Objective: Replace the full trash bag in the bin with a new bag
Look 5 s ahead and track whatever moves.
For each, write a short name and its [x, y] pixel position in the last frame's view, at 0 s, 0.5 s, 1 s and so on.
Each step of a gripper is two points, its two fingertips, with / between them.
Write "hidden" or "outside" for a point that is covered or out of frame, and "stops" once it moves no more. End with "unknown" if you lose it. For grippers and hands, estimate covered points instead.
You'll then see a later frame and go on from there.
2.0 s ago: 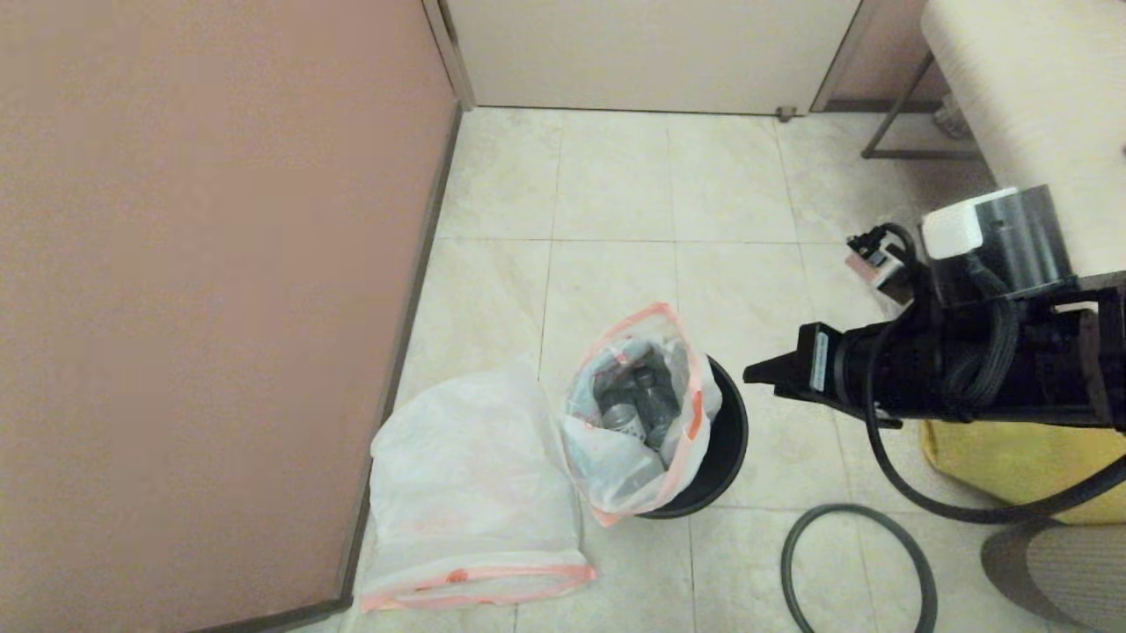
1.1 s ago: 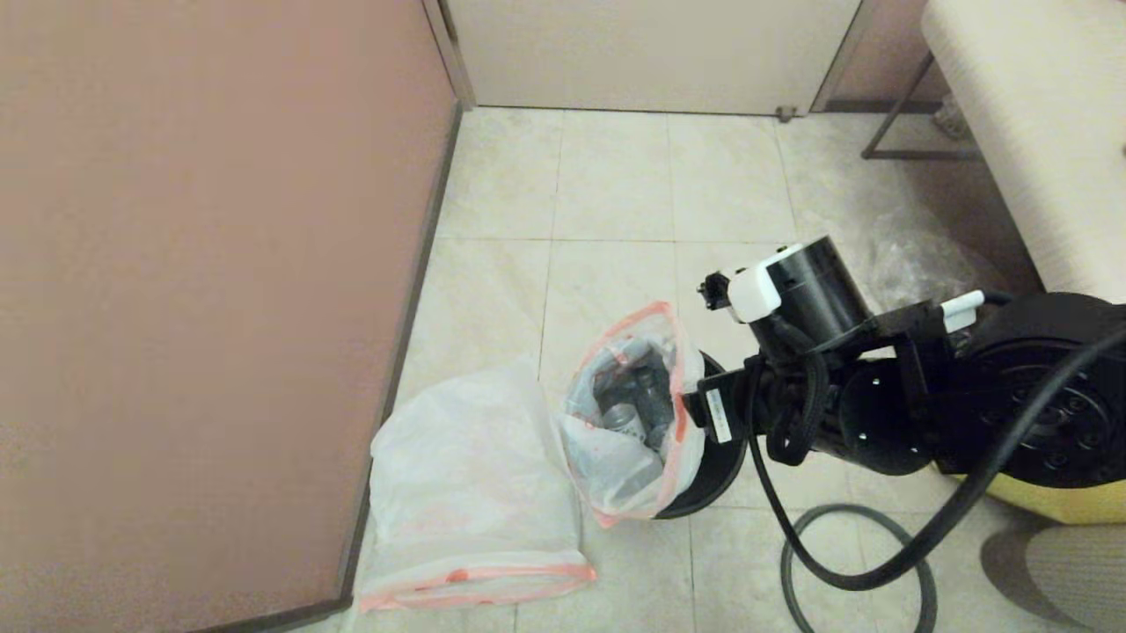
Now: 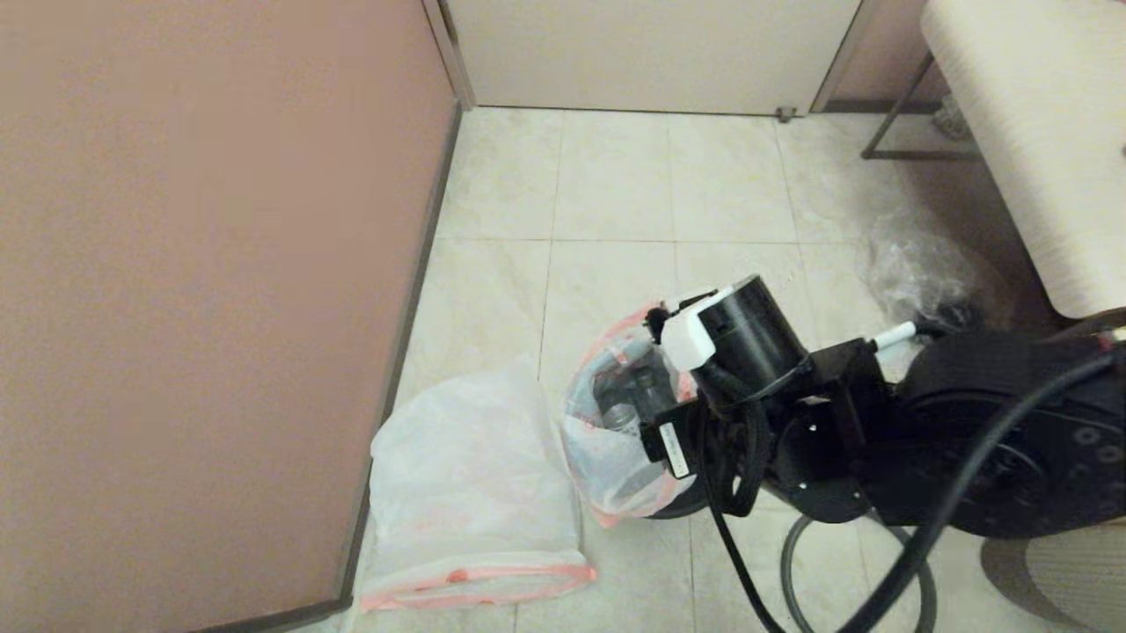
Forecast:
filled white trash bag: [637, 415] [636, 414] [634, 412] [643, 407] [662, 378] [719, 252] [862, 202] [920, 240] [871, 313] [877, 317] [882, 316]
robot's right gripper: [645, 419]/[741, 385] [680, 401]/[751, 384] [684, 387]/[686, 386] [667, 395]/[668, 395] [685, 290]/[686, 292] outside outside [1073, 54]/[1074, 55] [960, 254]/[977, 265] [959, 333]/[1026, 356] [967, 387]/[1037, 411]

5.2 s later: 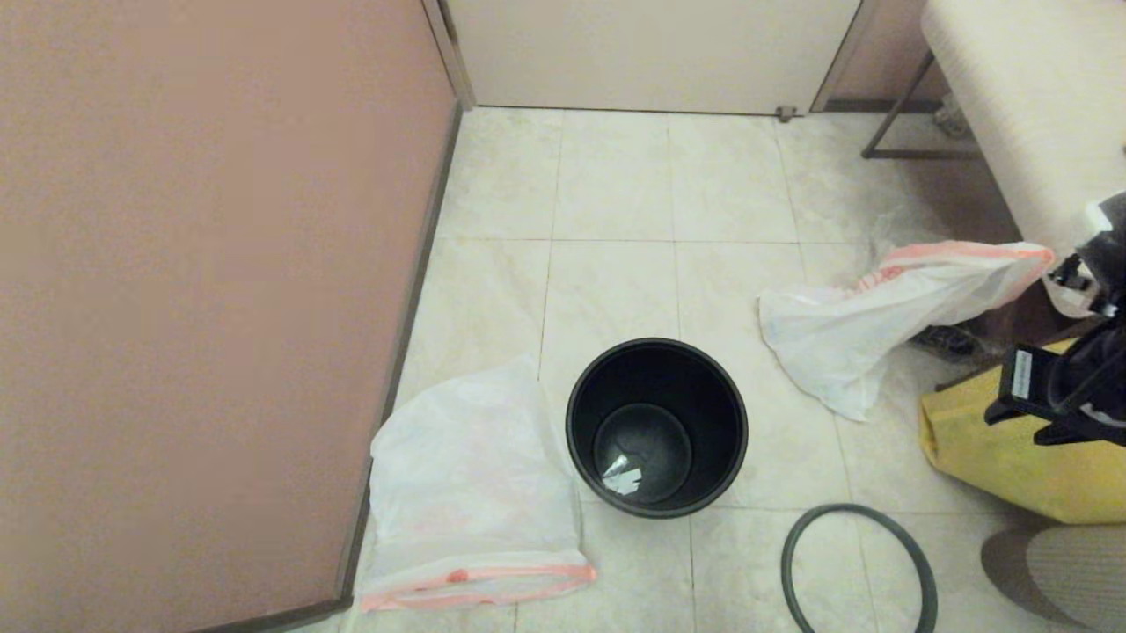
robot's left gripper: outside outside outside outside outside outside outside outside outside outside [57, 506]/[60, 507]
robot's right gripper: [996, 416]/[1035, 429] outside outside outside outside outside stops

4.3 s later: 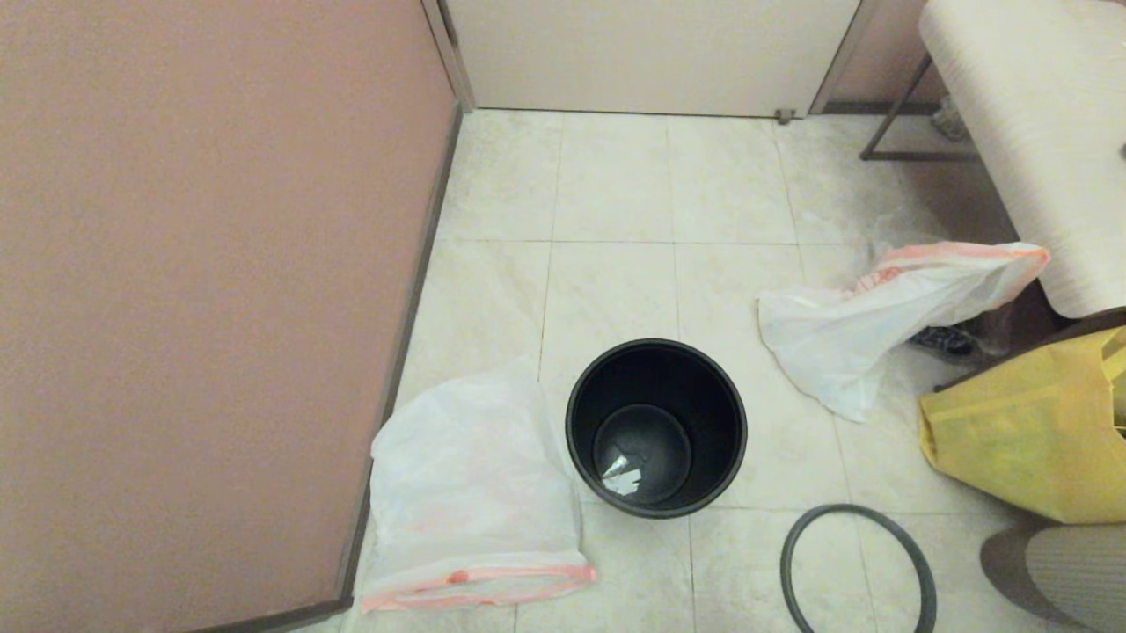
robot's left gripper: outside [11, 567]/[14, 568] [203, 472]/[205, 473] [382, 497]/[383, 498] [416, 488]/[418, 489] [443, 529]/[480, 556] [458, 547]/[496, 596] [479, 509]/[515, 562] [483, 525]/[517, 578] [489, 535]/[523, 592] [494, 529]/[526, 583]

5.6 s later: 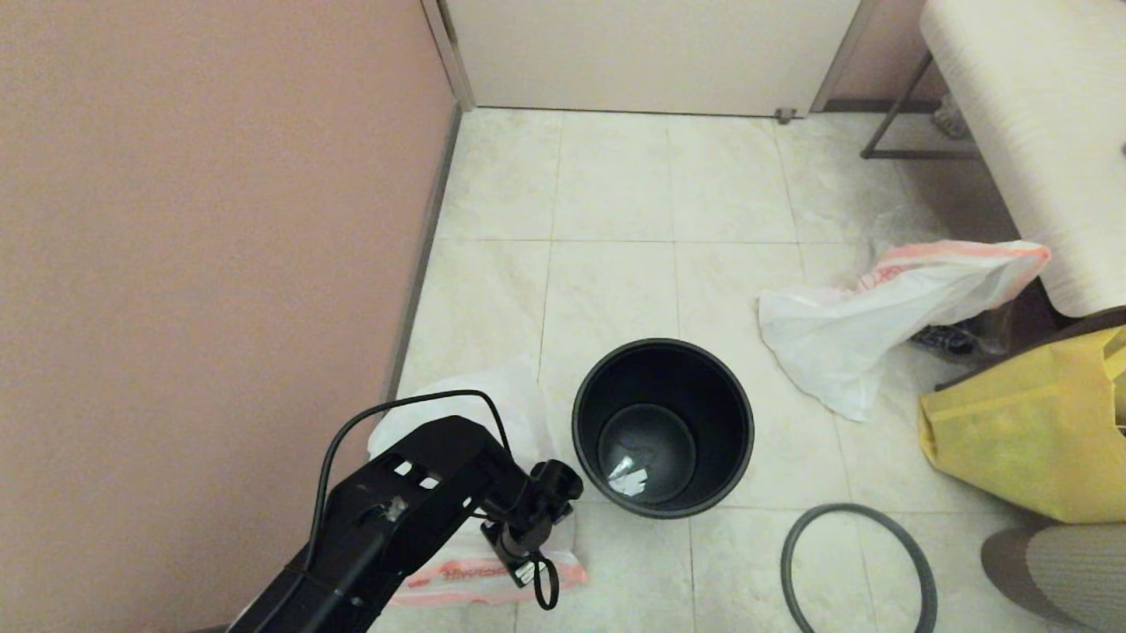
empty white trash bag: [468, 491] [460, 487] [449, 478] [468, 448] [478, 397] [507, 386] [594, 435] [651, 453] [709, 471] [742, 486] [725, 493]
robot's left gripper: [499, 539]/[518, 569] [489, 540]/[489, 541] [455, 485]/[455, 486] [446, 393]/[447, 394] [402, 307]/[404, 308] [450, 316]/[453, 317] [531, 324]/[534, 325] [652, 255]/[657, 256] [733, 447]/[737, 449] [765, 465]/[768, 467] [751, 469]/[754, 470]

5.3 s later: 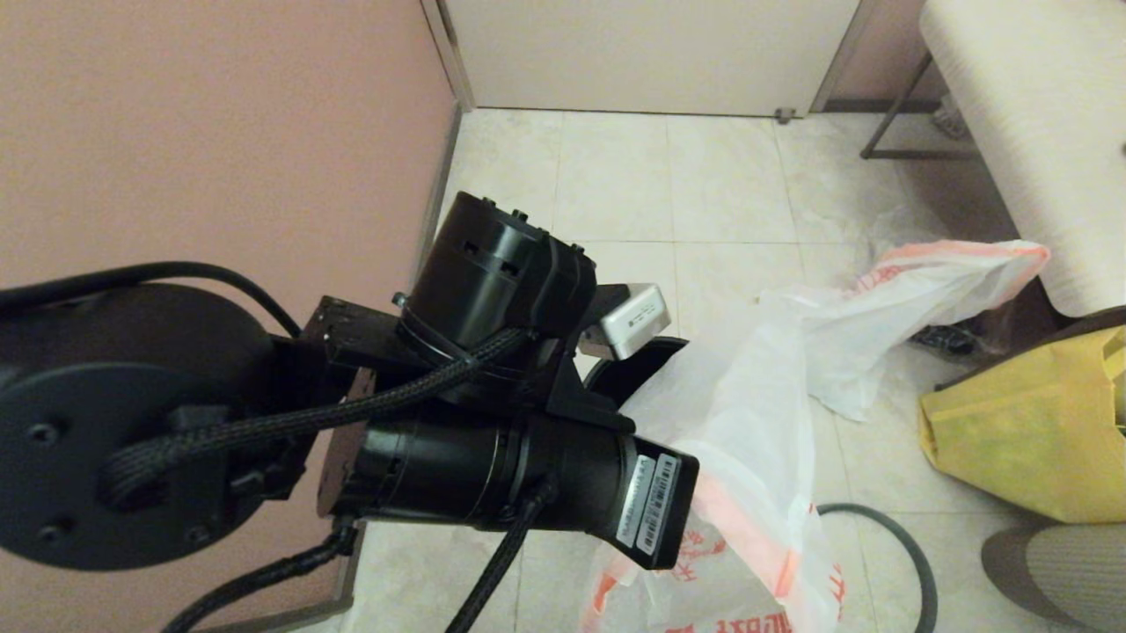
empty white trash bag: [714, 498] [701, 496] [668, 493] [655, 492] [656, 492] [654, 492] [646, 493] [628, 497] [598, 509] [595, 499] [602, 487]
robot's left gripper: [701, 488]/[704, 489] [639, 498]/[641, 499] [586, 460]/[588, 461] [560, 454]/[562, 455] [569, 453]/[571, 454] [567, 452]/[569, 452] [565, 449]/[567, 450] [555, 435]/[556, 436] [548, 404]/[549, 404] [583, 379]/[584, 380] [611, 331]/[612, 331]
robot's right gripper: outside [990, 358]/[992, 358] [744, 284]/[745, 284] [774, 280]/[775, 280] [825, 327]/[826, 328] [826, 350]/[865, 370] [773, 367]/[823, 400] [759, 399]/[760, 400] [667, 449]/[669, 449] [665, 424]/[666, 425] [675, 406]/[676, 407]

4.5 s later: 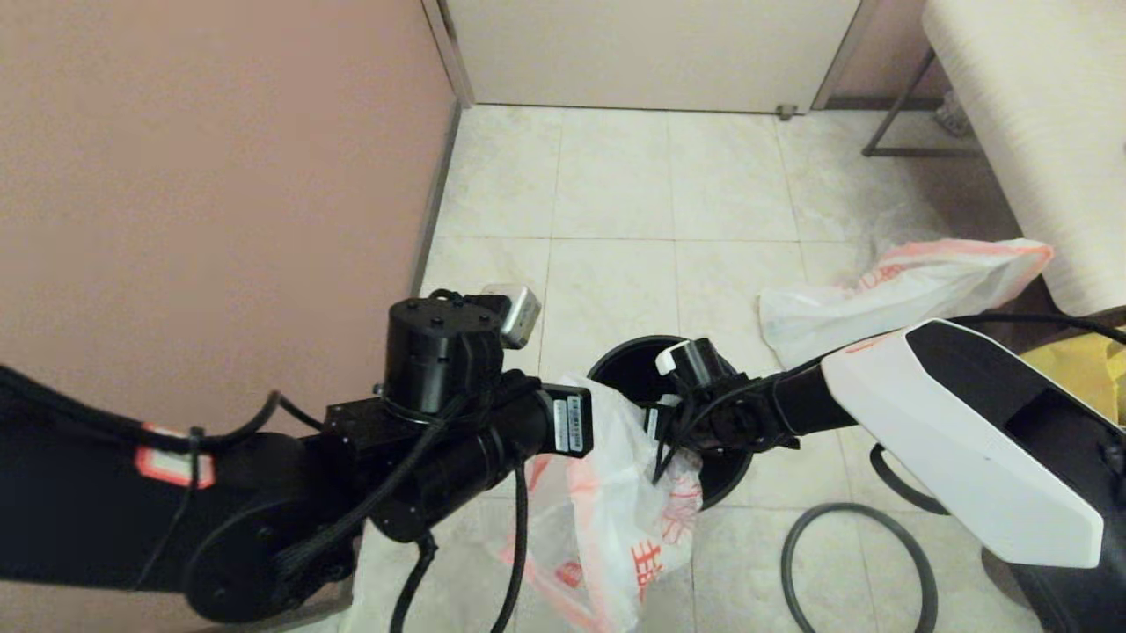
empty white trash bag: [595, 499] [601, 488] [606, 481] [611, 477] [619, 475] [634, 473] [618, 490] stops
robot's left gripper: [579, 384]/[581, 385] [608, 335]/[610, 335] [628, 303]/[656, 311] [553, 253]/[637, 270] [511, 223]/[613, 238] [518, 233]/[625, 250] [533, 250]/[646, 276] [539, 254]/[654, 282] [537, 275]/[647, 307] [496, 312]/[600, 347] [431, 304]/[546, 337]
robot's right gripper: [664, 429]/[665, 429] [676, 405]/[677, 405] [667, 421]/[668, 421] [662, 415]/[663, 415] [667, 421]/[668, 420] [660, 408]/[686, 405] [658, 426]/[709, 427] [681, 404]/[744, 413] [714, 392]/[769, 404] [738, 439]/[740, 439] [679, 524]/[680, 523]

